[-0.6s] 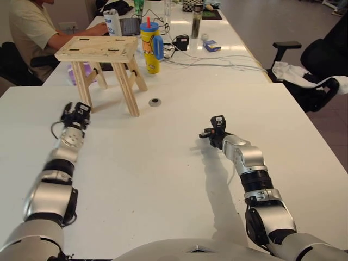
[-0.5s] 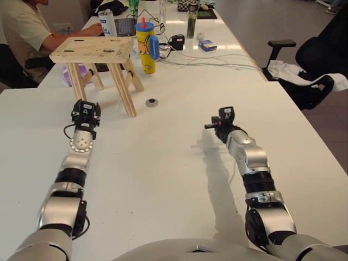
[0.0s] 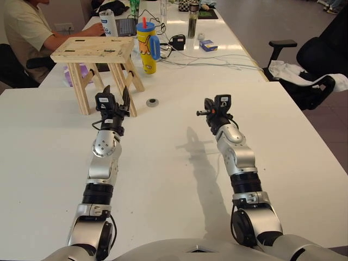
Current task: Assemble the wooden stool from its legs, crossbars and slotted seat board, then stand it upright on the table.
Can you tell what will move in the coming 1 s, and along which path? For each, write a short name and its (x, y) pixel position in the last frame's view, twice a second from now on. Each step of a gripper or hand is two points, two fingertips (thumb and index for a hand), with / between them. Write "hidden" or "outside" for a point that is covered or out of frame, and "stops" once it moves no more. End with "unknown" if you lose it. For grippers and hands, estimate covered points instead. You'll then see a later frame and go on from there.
left gripper: (109, 85)/(126, 86) (114, 88)/(129, 87) (130, 84)/(146, 85)
right gripper: (206, 98)/(208, 98) (193, 99)/(196, 99) (199, 94)/(202, 94)
human hand: (101, 25)/(106, 26) (98, 29)/(102, 32) (80, 38)/(85, 40)

